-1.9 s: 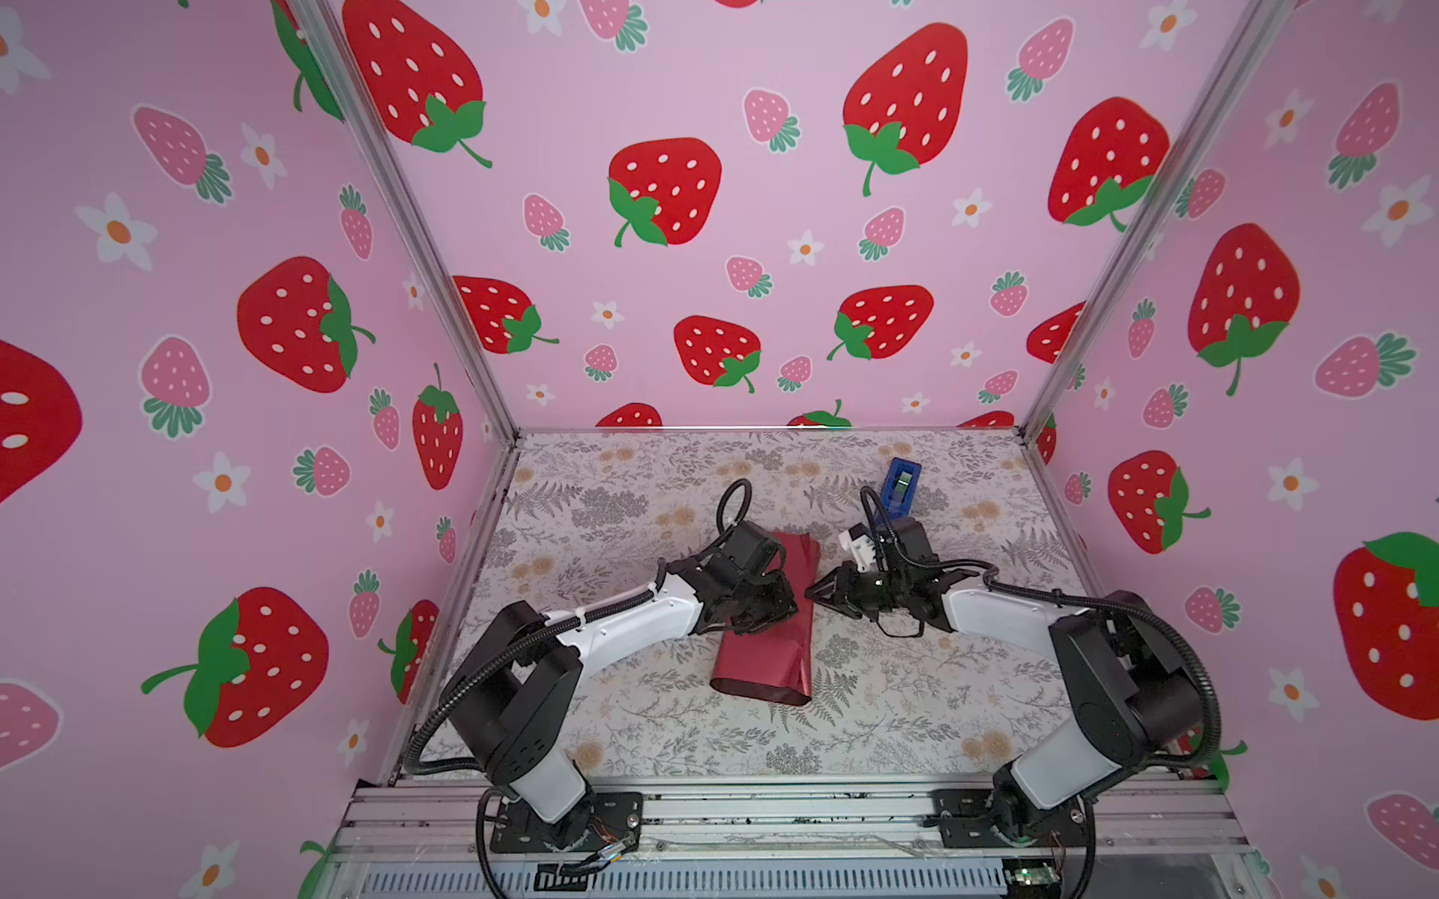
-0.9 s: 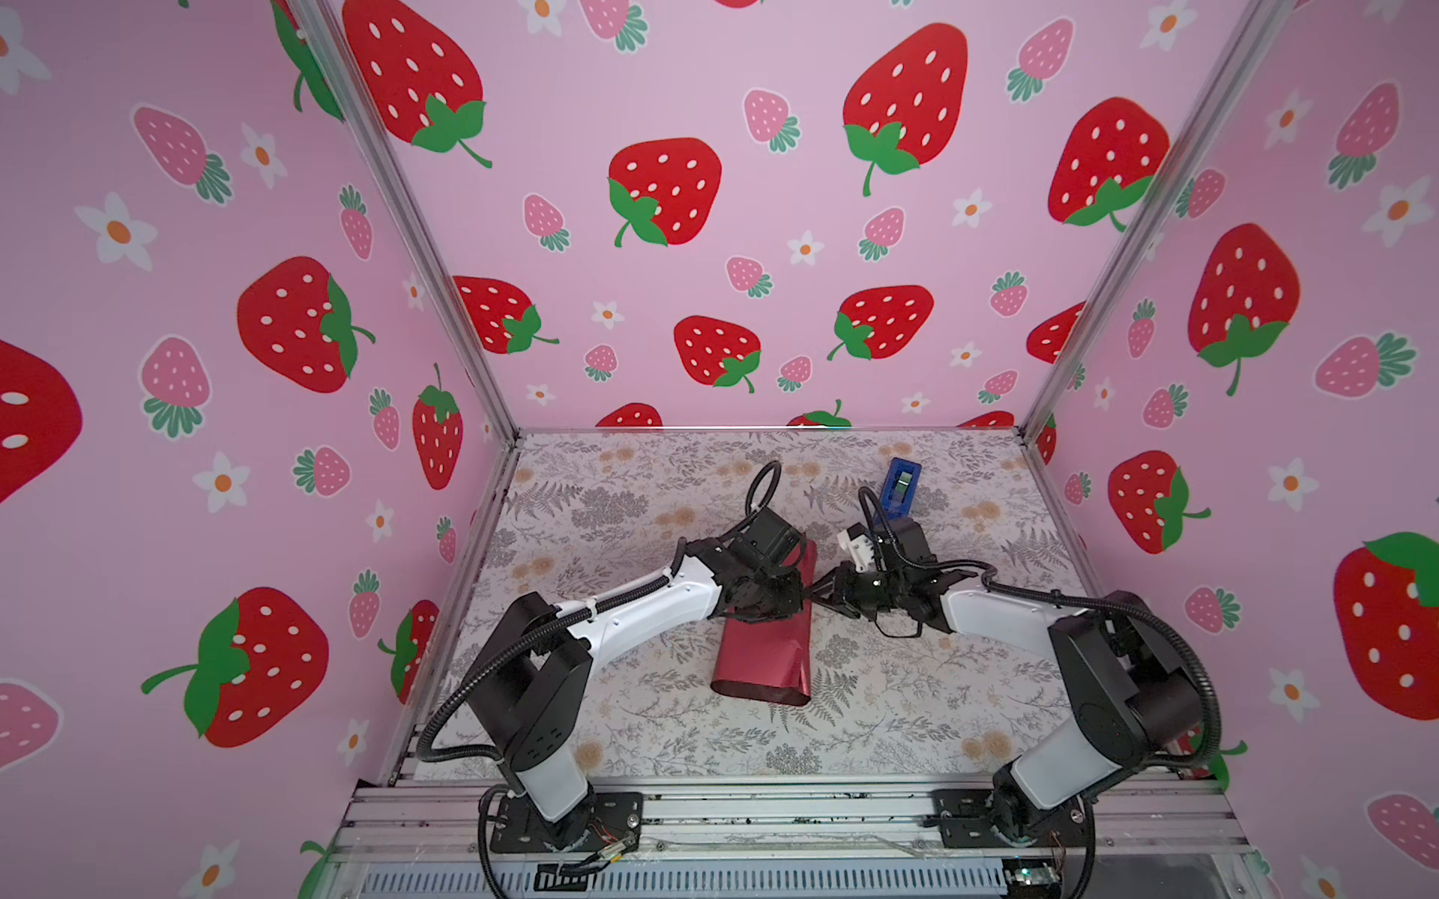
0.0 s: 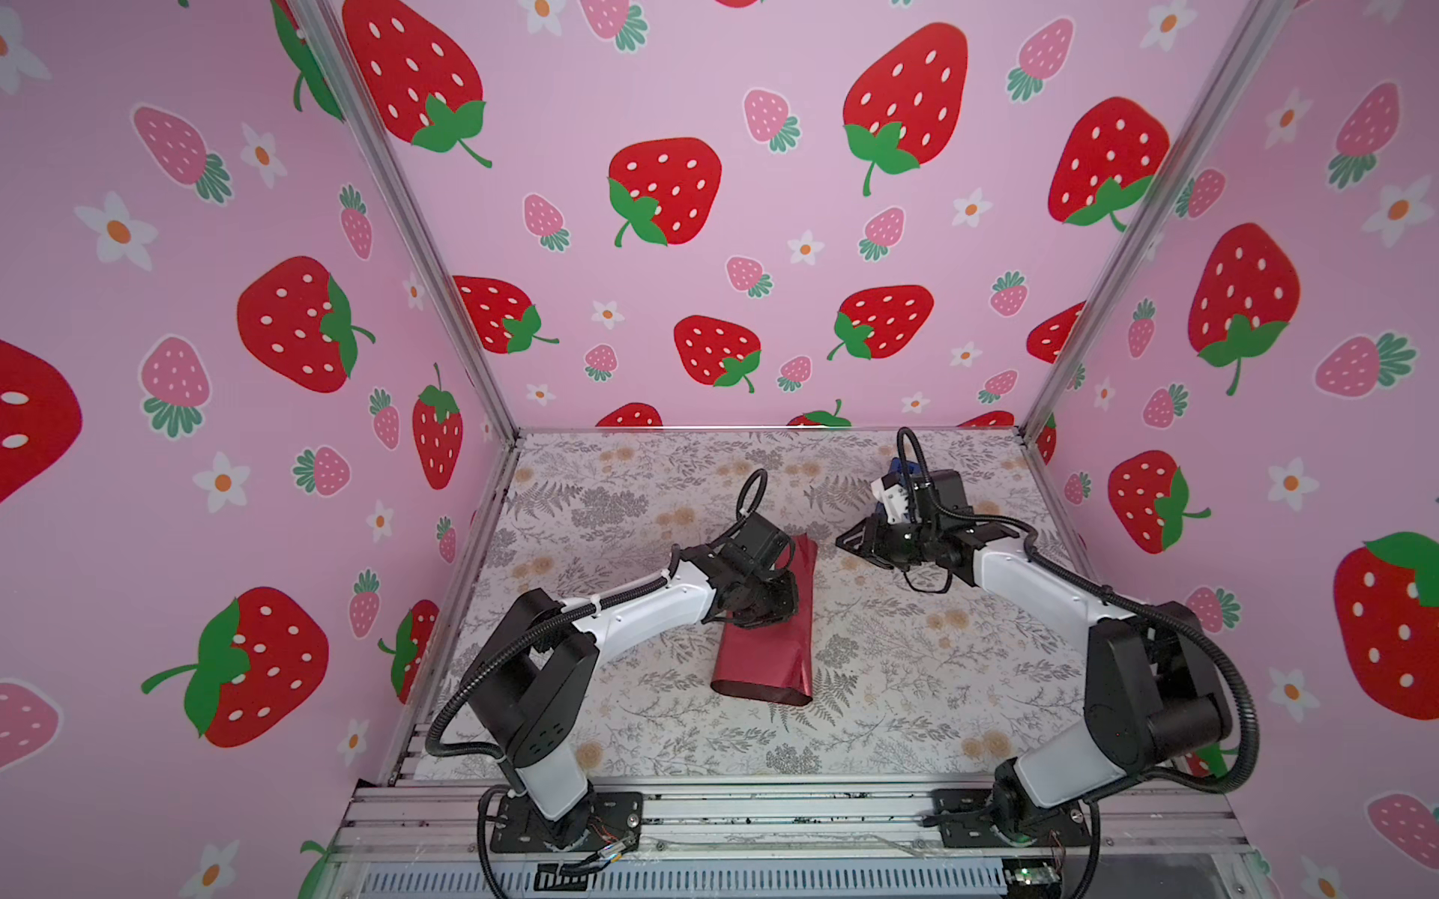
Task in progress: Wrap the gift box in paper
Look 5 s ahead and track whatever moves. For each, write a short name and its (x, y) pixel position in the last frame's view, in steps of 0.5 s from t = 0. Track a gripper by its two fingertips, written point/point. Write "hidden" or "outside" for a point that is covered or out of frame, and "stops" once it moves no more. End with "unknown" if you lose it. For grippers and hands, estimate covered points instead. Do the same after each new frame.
robot's right gripper: (836, 543)/(844, 548) (807, 648)/(809, 648) (789, 654)/(791, 655) (808, 621)/(809, 621) (895, 519)/(900, 524) (910, 496)/(915, 508) (893, 494)/(897, 504) (888, 498)/(888, 498) (890, 492)/(890, 492) (876, 537)/(876, 537) (885, 563)/(885, 563)

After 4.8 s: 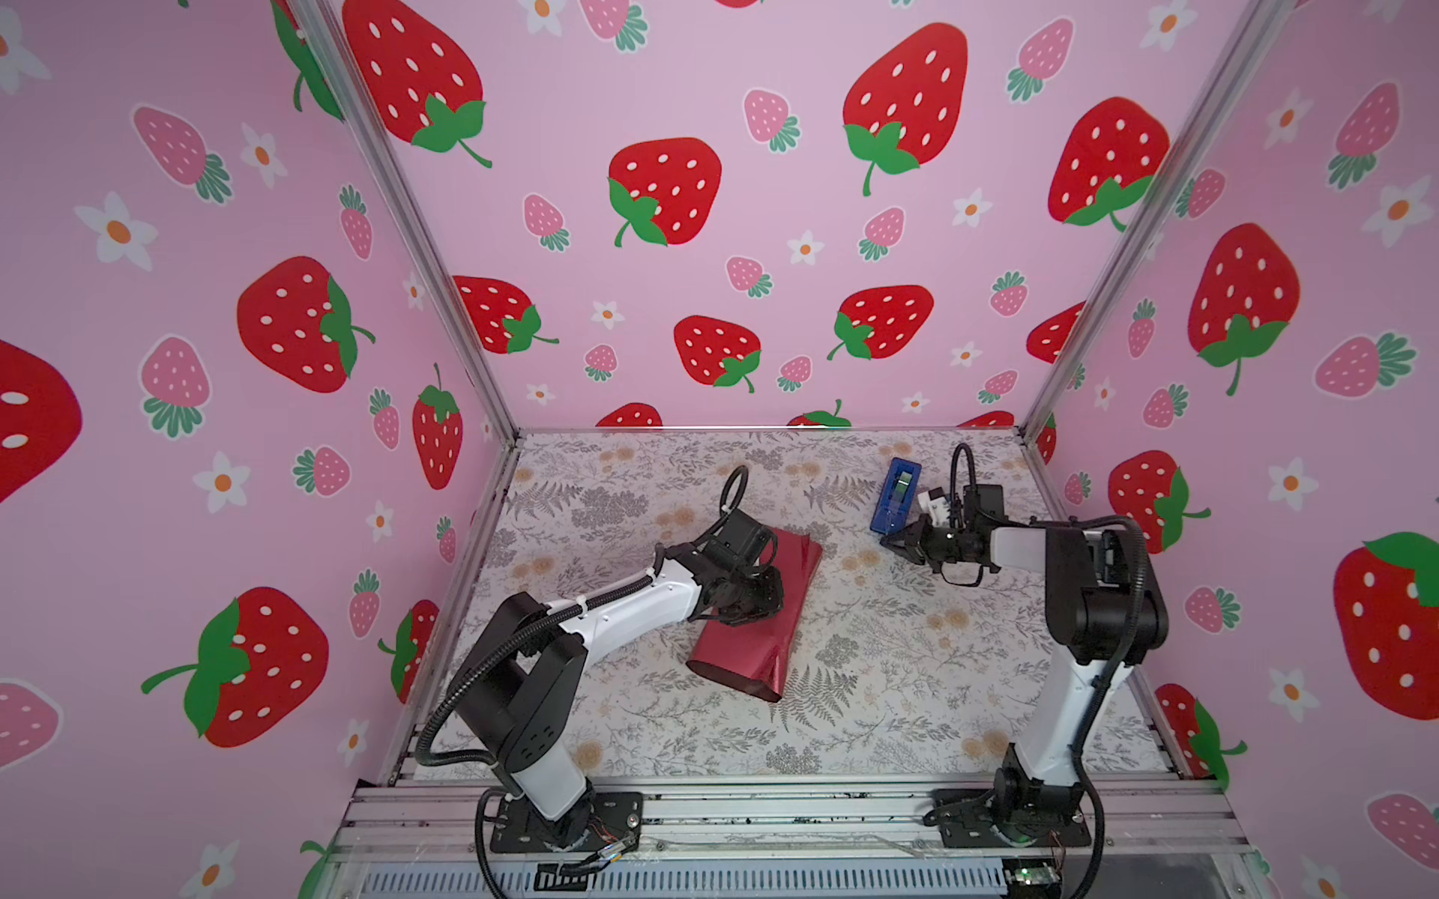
robot's left gripper: (777, 608)/(779, 608) (777, 608)/(779, 608) (777, 608)/(779, 608) (777, 608)/(779, 608) (777, 608)/(779, 608) (778, 599)/(780, 599) (790, 578)/(791, 578) stops
robot's right gripper: (880, 543)/(880, 543) (890, 547)/(890, 547) (818, 585)/(818, 585) (791, 609)/(791, 609) (790, 611)/(790, 611) (790, 612)/(790, 612) (790, 612)/(790, 612) (790, 612)/(790, 612) (789, 611)/(792, 613) (793, 616)/(800, 620) (802, 624)/(802, 624)

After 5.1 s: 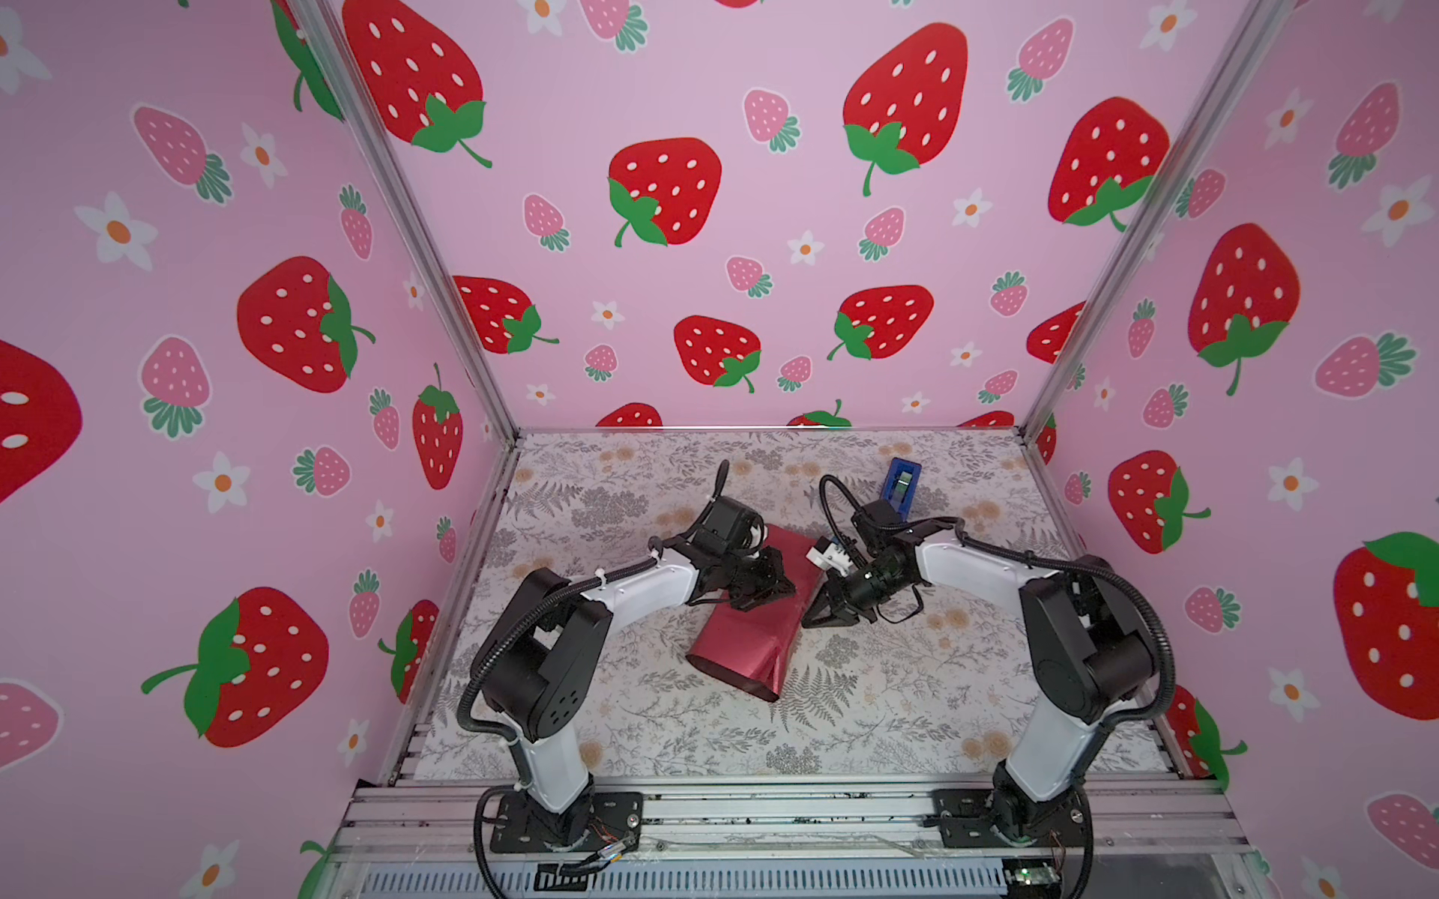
robot's left gripper: (792, 589)/(792, 589) (791, 589)/(791, 589) (790, 589)/(791, 589) (790, 589)/(790, 589) (790, 589)/(790, 589) (790, 589)/(790, 589) (786, 587)/(786, 587) (782, 587)/(784, 585) (745, 557)/(762, 550) (704, 588)/(726, 580) (715, 594)/(735, 585)
robot's right gripper: (803, 626)/(803, 626) (801, 628)/(801, 628) (817, 613)/(819, 614) (806, 614)/(806, 614) (800, 625)/(800, 625) (810, 623)/(810, 623) (796, 623)/(796, 623) (805, 612)/(811, 616) (795, 596)/(814, 611) (784, 595)/(803, 609) (780, 595)/(801, 609)

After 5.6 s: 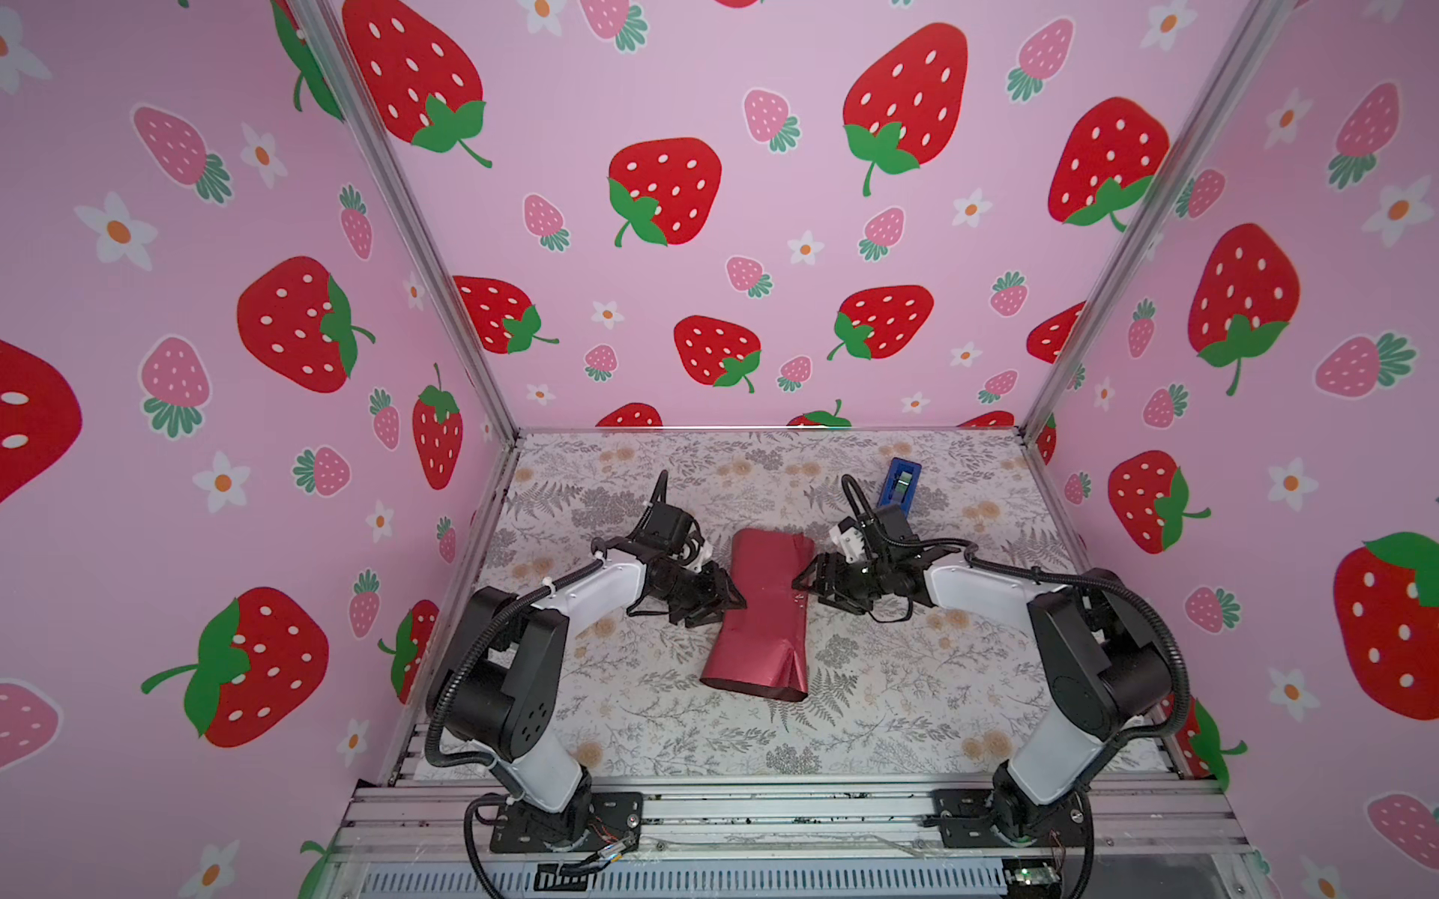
robot's left gripper: (726, 615)/(745, 604) (723, 617)/(742, 605) (723, 617)/(742, 605) (722, 616)/(741, 605) (719, 598)/(742, 586) (728, 590)/(749, 578) (725, 571)/(747, 559) (723, 607)/(745, 593) (722, 607)/(745, 595) (707, 615)/(734, 607) (712, 624)/(736, 618)
robot's right gripper: (794, 583)/(818, 599) (790, 584)/(813, 599) (781, 582)/(805, 597) (778, 579)/(804, 595) (792, 596)/(815, 611) (783, 596)/(797, 608) (787, 575)/(805, 589) (783, 621)/(803, 635) (781, 623)/(802, 636) (794, 629)/(818, 639) (794, 626)/(819, 636)

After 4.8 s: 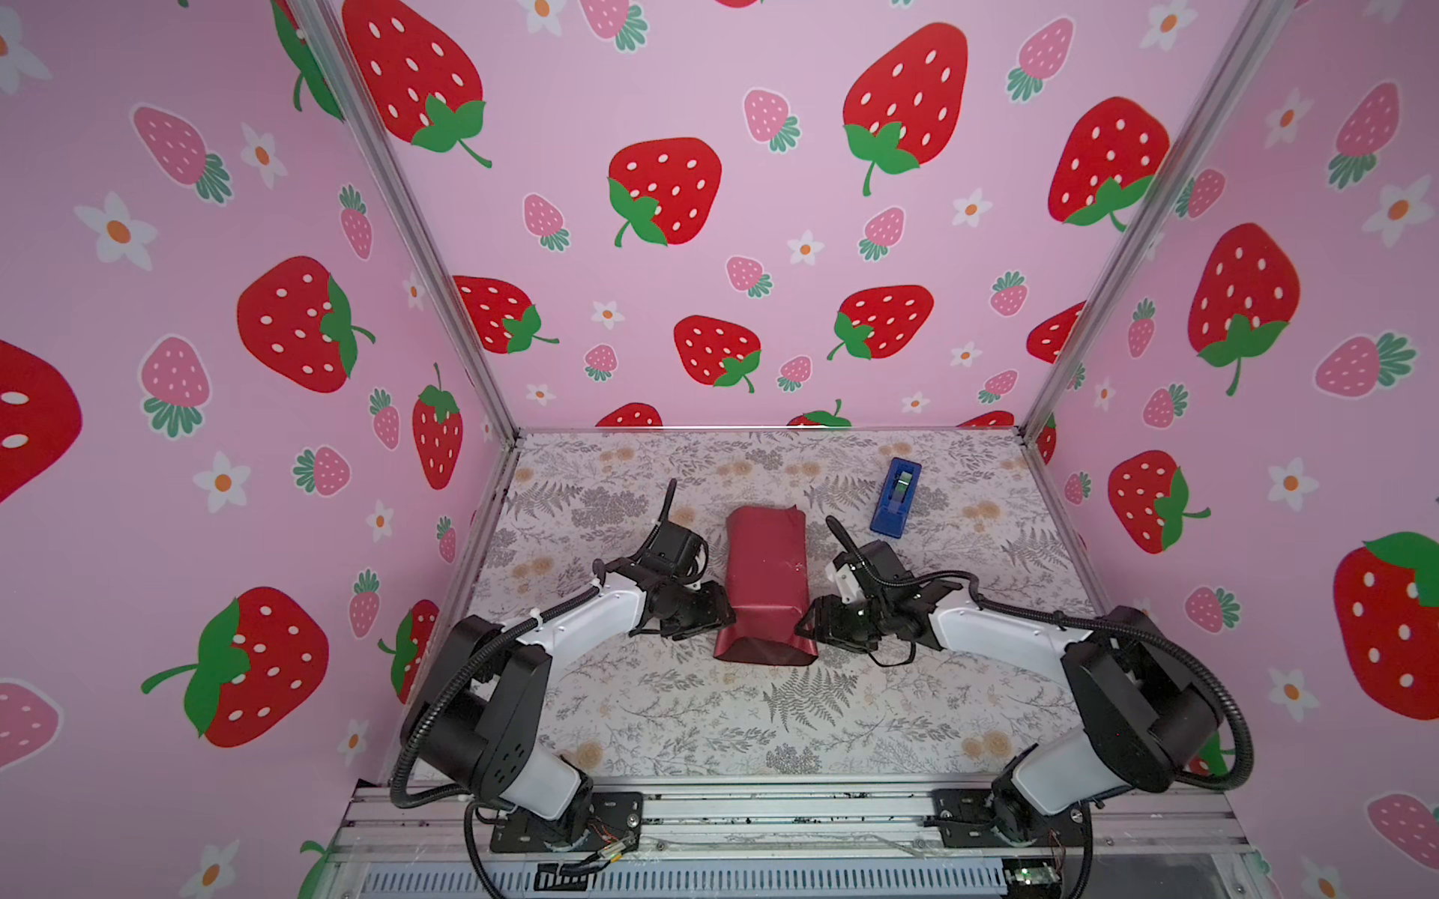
robot's right gripper: (796, 630)/(820, 640) (796, 616)/(823, 626) (790, 610)/(813, 618) (793, 613)/(808, 618) (799, 614)/(800, 614) (801, 613)/(802, 614) (805, 615)/(814, 617) (787, 622)/(816, 622) (790, 613)/(801, 613) stops

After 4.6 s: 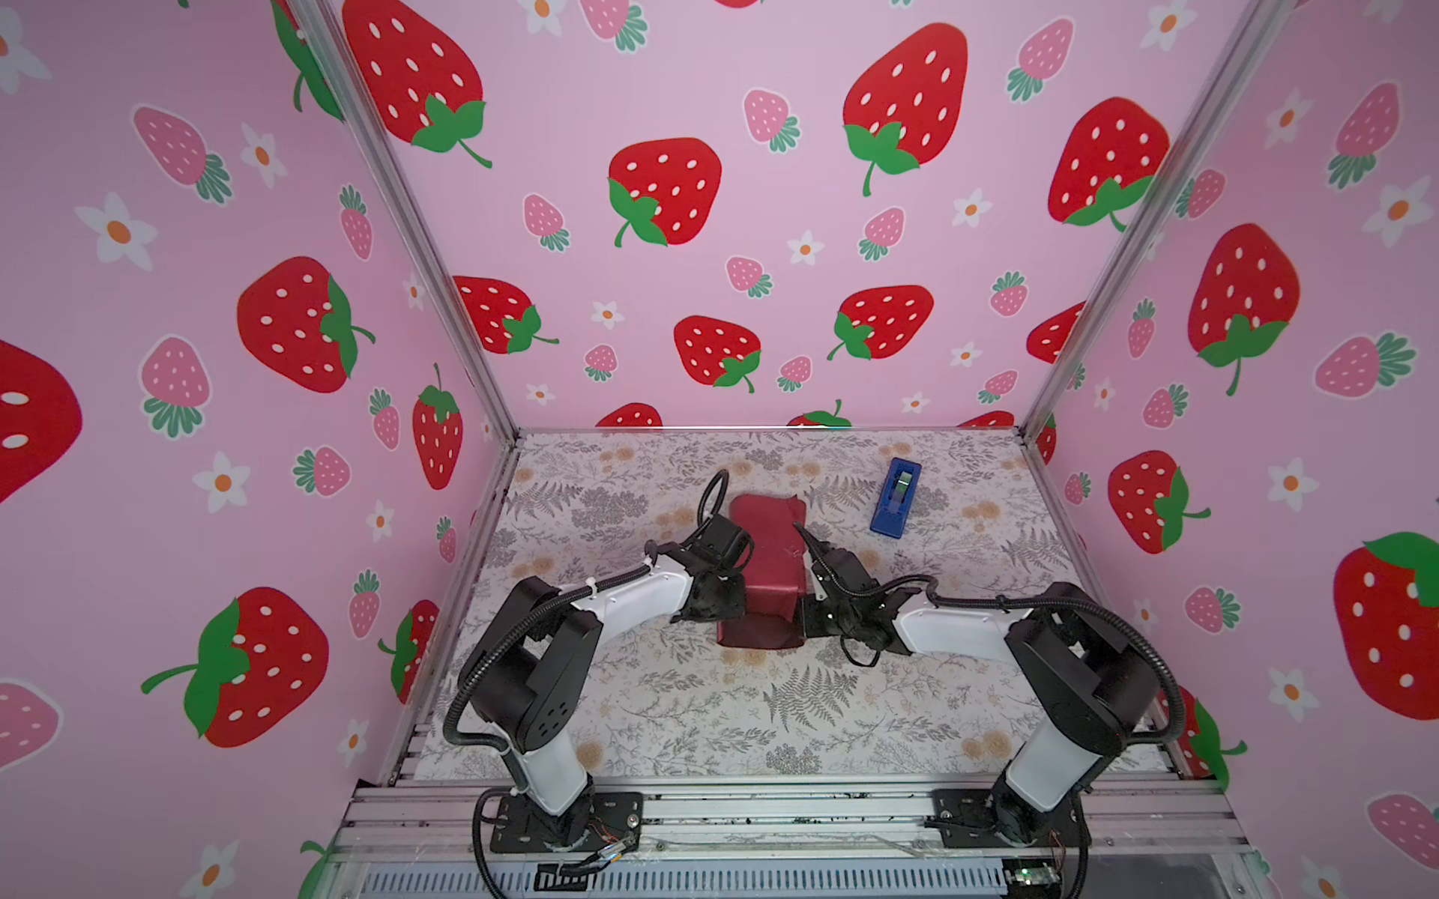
robot's left gripper: (720, 608)/(734, 606) (728, 608)/(728, 608) (722, 631)/(722, 631) (723, 631)/(723, 631) (715, 635)/(722, 634) (701, 609)/(716, 606) (697, 625)/(702, 623) (715, 627)/(718, 626) (724, 629)/(727, 628) (730, 640)/(733, 638) (741, 634)/(743, 633)
robot's right gripper: (797, 613)/(798, 613) (798, 614)/(798, 614) (790, 644)/(797, 644) (784, 616)/(807, 603) (767, 625)/(781, 599) stops

